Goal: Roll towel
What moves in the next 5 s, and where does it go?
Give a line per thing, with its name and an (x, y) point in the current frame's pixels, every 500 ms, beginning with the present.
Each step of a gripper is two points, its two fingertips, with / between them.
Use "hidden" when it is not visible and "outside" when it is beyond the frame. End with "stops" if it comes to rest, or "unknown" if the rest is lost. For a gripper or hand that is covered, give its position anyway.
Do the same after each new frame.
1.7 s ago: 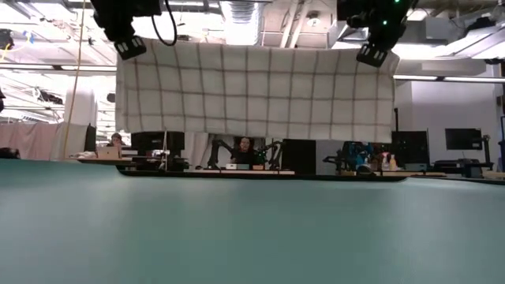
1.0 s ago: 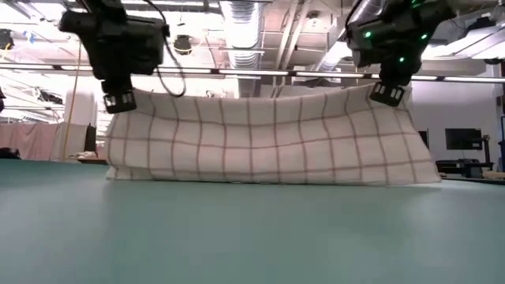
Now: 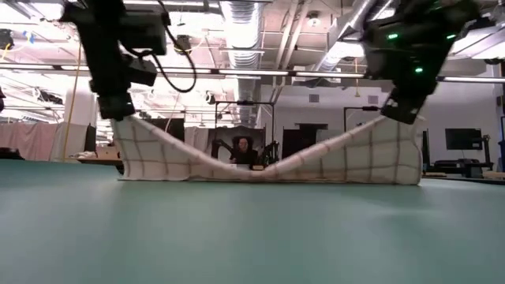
white checked towel: (268, 163) (261, 169) (253, 174) (249, 183) (249, 197) (247, 197) (246, 198) (245, 198) (249, 199) (250, 197) (241, 195)
left gripper: (118, 118)/(120, 116) outside outside outside outside outside outside (92, 169)/(98, 168) (85, 182)/(91, 181) (76, 183)/(82, 182) (87, 168)/(92, 166)
right gripper: (398, 120)/(396, 117) outside outside outside outside outside outside (469, 194)/(478, 195) (468, 194)/(478, 195) (440, 188)/(449, 189) (383, 170)/(391, 171)

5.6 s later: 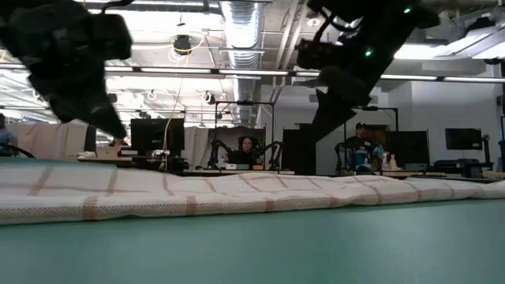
white checked towel: (225, 195) (229, 207) (233, 219) (233, 219) (233, 219) (219, 220) (204, 221) stops
left gripper: (121, 138)/(125, 136) (201, 123)/(204, 120) (281, 107)/(283, 103) (316, 138)/(319, 135) (351, 169)/(355, 166) (343, 182)/(348, 181) (312, 180)/(316, 179) (273, 142)/(277, 141) outside outside outside
right gripper: (309, 142)/(312, 144) (389, 169)/(398, 173) (469, 196)/(484, 203) (483, 196)/(493, 201) (498, 196)/(502, 200) (495, 191)/(503, 198) (456, 173)/(464, 178) (401, 148)/(408, 152) (356, 143)/(367, 150) (318, 152)/(331, 162) (326, 164)/(336, 170)

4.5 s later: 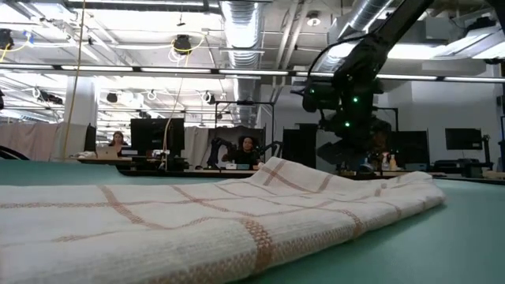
white checked towel: (201, 221) (201, 221) (201, 221) (196, 223) (192, 224) (191, 224) (191, 224) (191, 224) (191, 224) (190, 225) (173, 218)
left gripper: outside outside (173, 7)/(176, 6) (173, 7)/(176, 6) (168, 21)/(171, 19) (165, 36)/(169, 33) (173, 40)/(176, 35) (179, 113)/(183, 108) (189, 107)/(194, 102) (206, 88)/(210, 81) (201, 74)/(205, 68)
right gripper: (318, 152)/(331, 162) (326, 164)/(336, 170) (334, 176)/(341, 178) (309, 179)/(315, 180) (275, 135)/(280, 136) (283, 80)/(287, 82) (341, 50)/(346, 56) (288, 114)/(326, 106) (314, 199)/(477, 243) (256, 220)/(376, 271) (242, 213)/(287, 241)

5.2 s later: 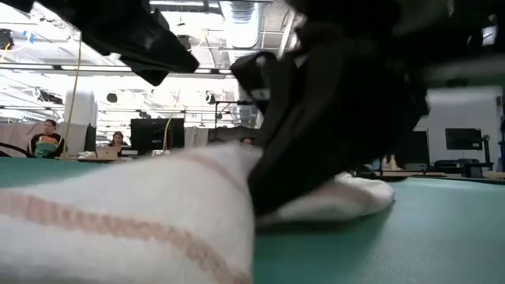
white checked towel: (162, 213) (166, 126) (218, 121) (277, 124) (342, 132) (359, 166) (352, 175) (351, 150) (331, 133) (290, 136) (275, 130)
left gripper: (193, 71)/(197, 65) outside (185, 20)/(189, 14) (159, 24)/(159, 17) (114, 30)/(109, 21) (107, 33)/(100, 24) (107, 33)/(101, 24) (118, 14)/(113, 10) (132, 0)/(129, 0) (142, 9)/(141, 14) (141, 32)/(143, 50)
right gripper: (249, 204)/(255, 213) outside outside outside outside outside outside outside (372, 15)/(381, 21) (230, 17)/(236, 20) (234, 5)/(238, 7)

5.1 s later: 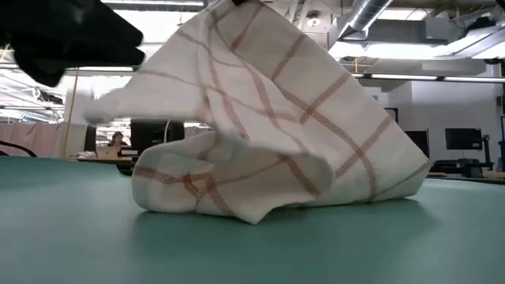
left gripper: (141, 37)/(144, 58) (142, 28)/(140, 49) (126, 13)/(120, 16) (198, 70)/(191, 85) (229, 84)/(220, 101) (239, 96)/(228, 114) (241, 111)/(228, 130) (239, 123)/(223, 144) (219, 124)/(198, 152) (220, 136)/(201, 158) (231, 143)/(222, 154)
right gripper: (235, 2)/(239, 4) (234, 8)/(238, 10) (230, 13)/(234, 15) stops

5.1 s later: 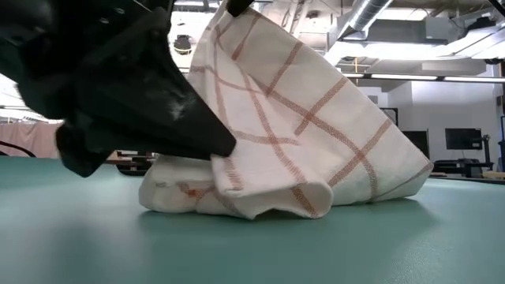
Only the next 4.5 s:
white checked towel: (275, 133) (270, 132) (267, 134) (267, 135) (267, 135) (267, 136) (266, 136) stops
left gripper: (234, 144)/(226, 153) (194, 49)/(189, 56) (137, 125)/(132, 133) (131, 132)/(124, 140) (129, 133)/(124, 144) (123, 124)/(122, 139) (110, 114)/(116, 133) (132, 137)/(130, 162) (154, 148)/(145, 165) (166, 153)/(158, 160)
right gripper: (230, 13)/(234, 16) (231, 15)/(235, 17) (233, 17)/(237, 20) (233, 17)/(237, 20) (233, 18)/(237, 20) (231, 19)/(236, 22) (229, 21)/(234, 24) (229, 23)/(234, 26) (226, 26)/(231, 29) (221, 25)/(226, 28)

